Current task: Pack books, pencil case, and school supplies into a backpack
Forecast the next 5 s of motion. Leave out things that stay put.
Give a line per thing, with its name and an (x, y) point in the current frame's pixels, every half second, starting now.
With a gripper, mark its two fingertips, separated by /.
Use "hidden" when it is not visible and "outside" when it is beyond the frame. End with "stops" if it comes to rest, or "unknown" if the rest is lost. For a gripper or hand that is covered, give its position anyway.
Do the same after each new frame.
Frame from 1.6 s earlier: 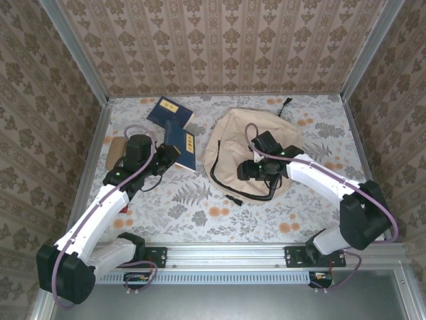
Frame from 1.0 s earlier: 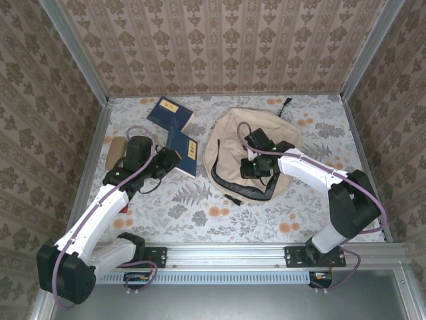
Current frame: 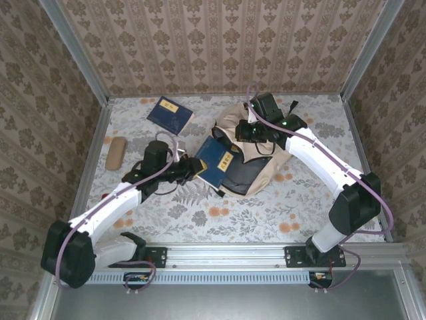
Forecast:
blue book with yellow label: (212, 163) (226, 160) (240, 157) (242, 155) (242, 155) hidden hidden hidden hidden hidden hidden
robot's left gripper: (205, 167)/(206, 166) (226, 161)/(227, 160) (240, 159)/(241, 158) (234, 161)/(240, 153) (226, 169)/(233, 161) (237, 153)/(241, 150) (235, 152)/(241, 146) (212, 150)/(218, 146) (173, 144)/(182, 138) (174, 128)/(186, 120) (177, 128)/(189, 121)
robot's right gripper: (236, 131)/(237, 131) (237, 130)/(238, 131) (240, 129)/(241, 129) (242, 131)/(242, 131) (241, 132)/(242, 132) (242, 133)/(243, 133) (243, 134)/(243, 134) (243, 137)/(243, 138) (245, 154)/(245, 154) (245, 157)/(246, 157) (245, 160)/(245, 160)

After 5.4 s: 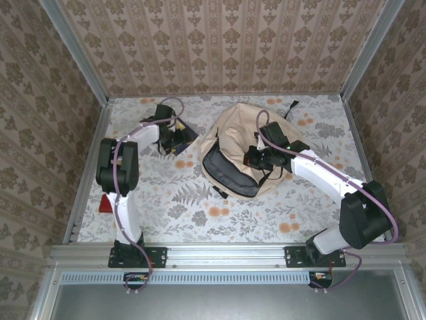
navy book with yellow label: (176, 135) (175, 171) (176, 176) (176, 176) (176, 176) (177, 177) (180, 172) (180, 170) (193, 153) (207, 136) (214, 131)
robot's left gripper: (178, 147)/(191, 141) (171, 185)/(185, 181) (163, 181)/(178, 176) (152, 184)/(164, 175) (157, 192)/(167, 184) (165, 192)/(172, 185) (173, 180)/(177, 174) (175, 178)/(176, 177) (177, 152)/(178, 151) (202, 144)/(202, 143) (205, 140)/(206, 139)
robot's right gripper: (244, 160)/(245, 160) (244, 160)/(245, 160) (234, 164)/(246, 163) (198, 173)/(208, 170) (187, 180)/(194, 177) (193, 182)/(198, 180) (194, 183)/(199, 181) (194, 183)/(200, 181) (203, 144)/(217, 146) (214, 127)/(223, 134) (215, 125)/(221, 133)

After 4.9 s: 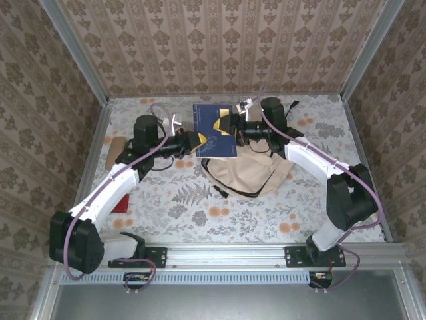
navy book with yellow label: (214, 131) (214, 131) (212, 130) (211, 130) (211, 130) (202, 135) (176, 146) (174, 153) (182, 159) (206, 167) (226, 165)
robot's left gripper: (205, 140)/(206, 139) (205, 139)/(206, 138) (203, 138)/(204, 137) (200, 143)/(203, 137) (204, 145)/(206, 140) (200, 142)/(201, 141) (169, 153)/(170, 152) (168, 161)/(169, 160) (176, 165)/(177, 164) (198, 172)/(199, 171) (218, 170)/(219, 169)
robot's right gripper: (214, 125)/(220, 133) (215, 127)/(224, 137) (217, 126)/(220, 133) (221, 128)/(222, 129) (221, 128)/(222, 129) (217, 133)/(222, 141) (229, 165)/(244, 165) (233, 172)/(235, 172) (244, 136)/(244, 136) (242, 127)/(242, 127) (242, 127)/(242, 127)

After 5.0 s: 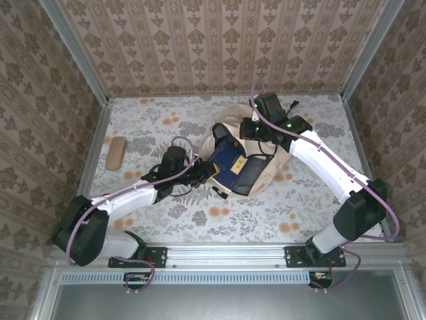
navy book with yellow label: (226, 165) (235, 156) (242, 157) (245, 153) (248, 149) hidden hidden hidden hidden hidden hidden
beige backpack: (248, 151) (249, 150) (250, 150) (251, 150) (251, 150) (251, 150) (250, 150) (251, 152) (254, 156) (258, 161) (257, 161)
robot's left gripper: (218, 170)/(219, 169) (229, 157)/(229, 156) (237, 162)/(237, 160) (245, 154)/(249, 148) (237, 161)/(241, 155) (244, 149)/(245, 147) (236, 159)/(242, 151) (194, 163)/(203, 155) (193, 153)/(204, 148) (219, 144)/(230, 141) (229, 144)/(232, 143)
robot's right gripper: (242, 127)/(242, 127) (242, 127)/(243, 127) (244, 126)/(245, 126) (247, 127)/(248, 127) (248, 128)/(248, 128) (248, 130)/(248, 130) (249, 133)/(249, 133) (242, 158)/(243, 158) (264, 190)/(265, 190) (264, 173)/(282, 176) (281, 162)/(298, 170)

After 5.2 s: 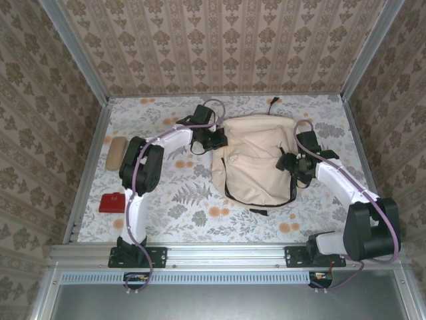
beige backpack: (256, 161) (237, 152) (241, 153) (253, 156) (260, 157) (261, 157) (261, 157) (257, 154) (250, 152) (242, 151) (241, 152)
robot's left gripper: (228, 144)/(228, 144) (201, 147)/(201, 147) (207, 156)/(207, 156) (232, 167)/(232, 167) (236, 167)/(236, 167) (236, 166)/(236, 166) (235, 166)/(235, 166) (228, 164)/(228, 164) (218, 153)/(218, 153) (192, 146)/(200, 140) (207, 169)/(214, 162)
robot's right gripper: (281, 165)/(297, 173) (258, 147)/(269, 152) (249, 143)/(262, 144) (250, 180)/(258, 183) (240, 185)/(248, 192) (243, 181)/(250, 189) (249, 187)/(250, 188) (261, 190)/(261, 190) (262, 185)/(263, 185) (218, 181)/(219, 181) (213, 182)/(213, 182)

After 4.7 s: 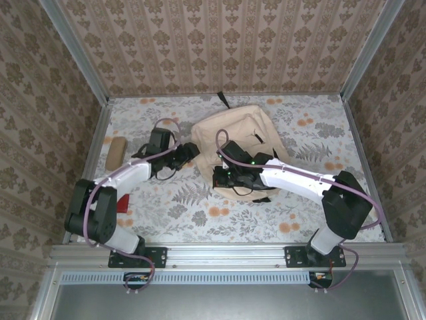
robot's left gripper: (191, 159)/(200, 151) (215, 170)/(221, 164) (220, 169)/(220, 169) (221, 166)/(221, 166) (216, 164)/(216, 164) (222, 163)/(222, 163) (223, 162)/(223, 162) (218, 161)/(218, 161) (222, 163)/(222, 163) (226, 164)/(226, 164) (226, 163)/(226, 163)
robot's right gripper: (214, 180)/(214, 180) (216, 186)/(217, 186) (223, 191)/(223, 191) (241, 187)/(241, 187) (233, 199)/(243, 198) (214, 192)/(228, 194) (220, 190)/(229, 191) (235, 188)/(235, 188) (215, 192)/(226, 193) (227, 189)/(236, 191) (228, 184)/(239, 188)

